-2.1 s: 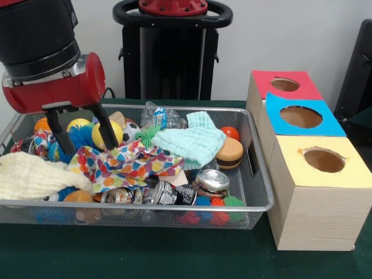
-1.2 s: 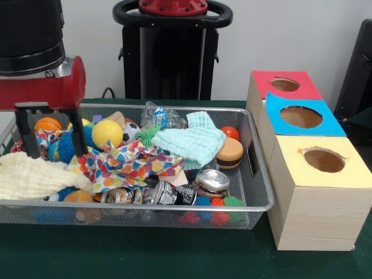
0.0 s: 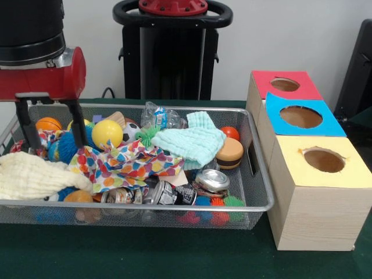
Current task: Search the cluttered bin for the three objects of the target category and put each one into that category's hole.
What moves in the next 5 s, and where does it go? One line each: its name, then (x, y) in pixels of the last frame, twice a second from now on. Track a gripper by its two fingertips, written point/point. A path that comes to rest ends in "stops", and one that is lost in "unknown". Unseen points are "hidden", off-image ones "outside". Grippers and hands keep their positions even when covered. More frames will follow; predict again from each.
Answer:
gripper: (71, 147)/(35, 149) (70, 150)/(35, 152) (67, 166)/(33, 168) (66, 178)/(33, 179) (65, 178)/(32, 180) (59, 185)/(25, 186) (53, 200)/(20, 201) (56, 204)/(23, 204) (55, 204)/(22, 204) (55, 203)/(22, 203) (54, 185)/(20, 185)

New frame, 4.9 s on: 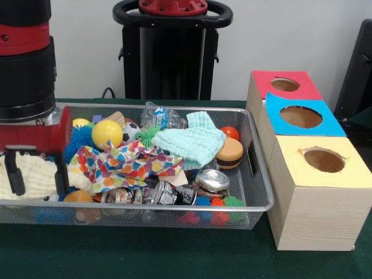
gripper: (54, 194)/(20, 195) (47, 169)/(11, 169) (41, 157)/(5, 157) (41, 151)/(8, 151) (49, 137)/(17, 137) (45, 134)/(13, 134) (29, 132)/outside (24, 132)/outside (37, 133)/(6, 132) (78, 134)/(48, 135) (87, 133)/(56, 134)

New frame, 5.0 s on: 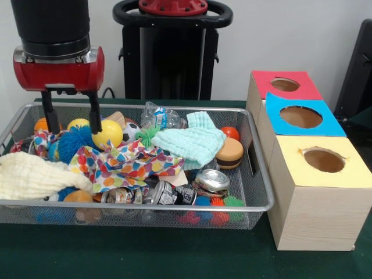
gripper: (87, 133)/(56, 134) (93, 134)/(63, 135) (92, 122)/(62, 123) (89, 110)/(61, 110) (90, 117)/(62, 117) (109, 146)/(80, 147) (120, 171)/(91, 173) (116, 181)/(87, 183) stops

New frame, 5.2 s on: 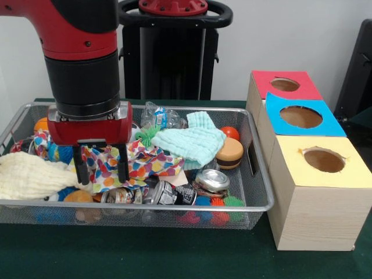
gripper: (116, 182)/(86, 184) (116, 182)/(86, 184) (106, 180)/(76, 182) (73, 173)/(43, 173) (63, 169)/(34, 170) (65, 170)/(36, 170) (69, 170)/(40, 171) (71, 172)/(42, 173) (77, 177)/(49, 178) (89, 190)/(63, 191) (91, 205)/(65, 206)

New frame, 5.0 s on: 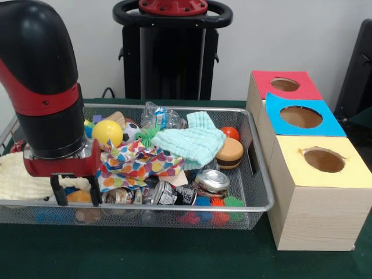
gripper: (91, 205)/(65, 206) (90, 206)/(64, 207) (89, 207)/(63, 208) (88, 209)/(62, 211) (87, 212)/(61, 213) (86, 211)/(60, 212) (89, 195)/(63, 196) (85, 180)/(58, 181) (83, 178)/(55, 179) (83, 179)/(56, 180) (89, 183)/(63, 184)

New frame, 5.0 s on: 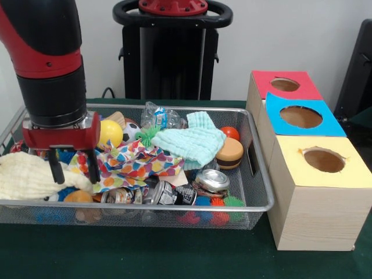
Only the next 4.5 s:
gripper: (87, 182)/(60, 183) (95, 187)/(69, 188) (98, 189)/(73, 190) (99, 192)/(74, 193) (99, 196)/(75, 197) (94, 198)/(70, 199) (80, 200)/(55, 200) stops

